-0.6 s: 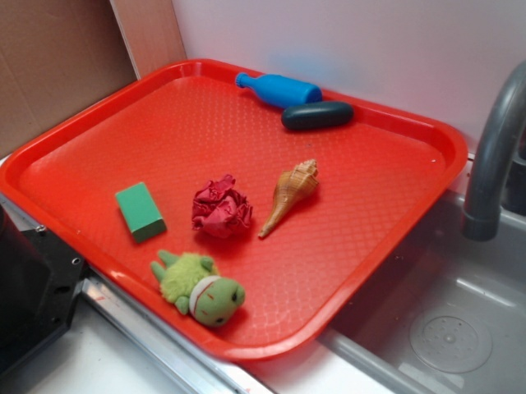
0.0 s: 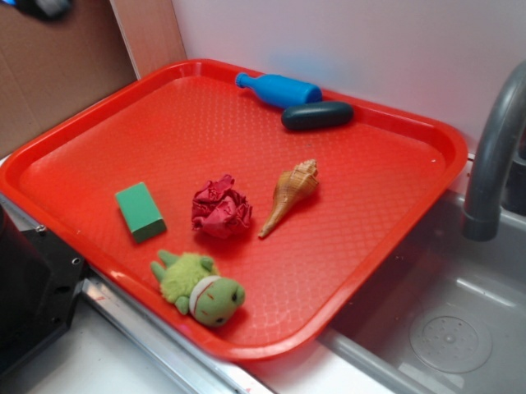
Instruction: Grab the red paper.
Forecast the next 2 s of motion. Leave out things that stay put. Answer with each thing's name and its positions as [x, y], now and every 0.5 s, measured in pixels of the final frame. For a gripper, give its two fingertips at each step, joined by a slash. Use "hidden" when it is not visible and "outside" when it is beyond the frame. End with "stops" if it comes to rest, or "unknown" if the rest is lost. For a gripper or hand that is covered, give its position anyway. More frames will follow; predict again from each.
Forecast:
crumpled red paper: [221, 208] [221, 208] [224, 211] [218, 184] [100, 101]
robot's right gripper: [31, 11]/[68, 26] [186, 166]/[211, 199] [227, 204]/[248, 243] [242, 207]/[257, 231] [110, 112]/[137, 125]

